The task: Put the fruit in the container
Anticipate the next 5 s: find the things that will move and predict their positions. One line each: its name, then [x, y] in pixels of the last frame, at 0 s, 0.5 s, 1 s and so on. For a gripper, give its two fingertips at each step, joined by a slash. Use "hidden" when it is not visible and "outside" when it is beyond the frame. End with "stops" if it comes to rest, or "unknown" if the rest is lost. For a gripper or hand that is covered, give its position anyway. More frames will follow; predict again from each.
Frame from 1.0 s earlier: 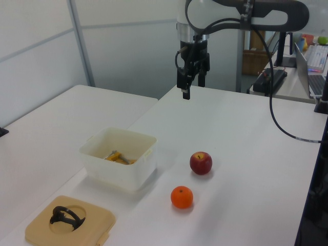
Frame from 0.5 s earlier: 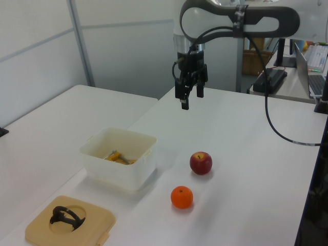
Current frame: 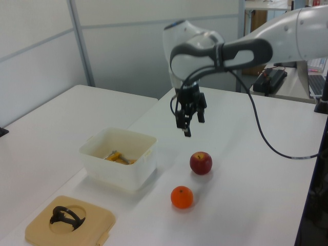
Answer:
red apple: [201, 163] [201, 163] [201, 163] [190, 136] [166, 120] [139, 150] [140, 156] stops
orange: [182, 197] [182, 197] [182, 197] [182, 197] [182, 197] [182, 197] [182, 197] [182, 197] [182, 197] [174, 189] [152, 144]
gripper: [201, 123]/[189, 136] [205, 143]/[195, 159] [209, 155]/[200, 171] [198, 132]/[189, 146] [172, 113]/[160, 126] [148, 127]/[132, 140] [161, 134]/[147, 150] [180, 169]/[170, 188] [190, 184]/[183, 204] [184, 188]/[178, 205] [159, 139]/[149, 153]

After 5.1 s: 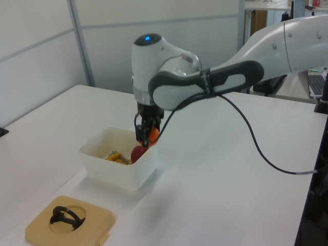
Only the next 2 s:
orange: [149, 136] [130, 131] [125, 172] hidden hidden
gripper: [156, 134]/[146, 147] [138, 129]/[125, 140] [137, 125]/[121, 139] [163, 128]/[147, 144] [184, 121]/[167, 135]

